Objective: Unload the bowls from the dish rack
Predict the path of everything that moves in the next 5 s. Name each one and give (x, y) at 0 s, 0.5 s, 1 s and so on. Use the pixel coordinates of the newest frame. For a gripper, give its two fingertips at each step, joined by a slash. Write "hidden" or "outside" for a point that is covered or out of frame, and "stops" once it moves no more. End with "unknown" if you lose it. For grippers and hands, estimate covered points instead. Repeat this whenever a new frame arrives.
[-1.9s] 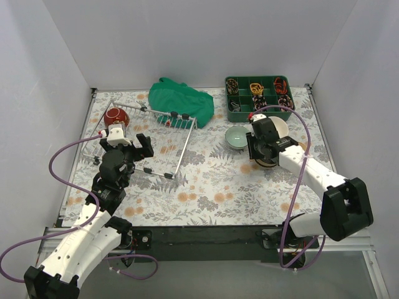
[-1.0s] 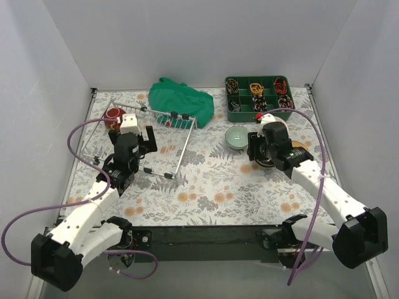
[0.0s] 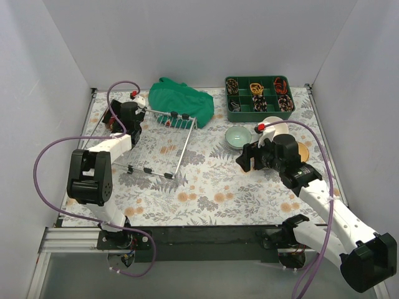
red bowl with white interior: (117, 118) (117, 118) (117, 118) (117, 118) (117, 117) (120, 118) (124, 119) hidden hidden (145, 130) (164, 134)
robot's left gripper: (106, 116)/(125, 123) (111, 115)/(125, 128) (112, 113)/(125, 128) (112, 115)/(125, 130) (113, 113)/(124, 128) (116, 115)/(126, 128) (122, 118)/(133, 129) (124, 120)/(137, 129) (126, 118)/(143, 120) (138, 123)/(154, 119) (154, 130)/(165, 122)
robot's right gripper: (236, 159)/(251, 153) (235, 160)/(250, 154) (235, 161)/(249, 154) (234, 162)/(248, 155) (233, 162)/(247, 155) (233, 162)/(246, 155) (233, 162)/(246, 155) (232, 162)/(244, 155) (229, 165)/(240, 158) (218, 167)/(227, 158) (197, 164)/(204, 152)

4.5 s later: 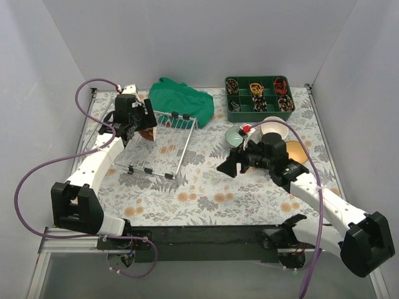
red bowl with white interior: (145, 130) (165, 134) (179, 138) (180, 142) hidden hidden hidden (273, 128) stops
robot's left gripper: (139, 122)/(155, 119) (155, 131)/(166, 123) (167, 139)/(173, 129) (170, 144)/(176, 134) (158, 134)/(172, 127) (136, 140)/(157, 136) (130, 141)/(153, 136) (131, 142)/(153, 138) (130, 142)/(153, 138) (124, 140)/(147, 137) (90, 156)/(113, 152)
robot's right gripper: (217, 167)/(226, 158) (196, 163)/(203, 151) (178, 159)/(184, 145) (175, 152)/(175, 152) (189, 157)/(189, 157) (235, 137)/(235, 137) (265, 125)/(265, 125) (262, 130)/(264, 130) (259, 123)/(270, 121) (276, 117)/(301, 117) (294, 145)/(321, 147)

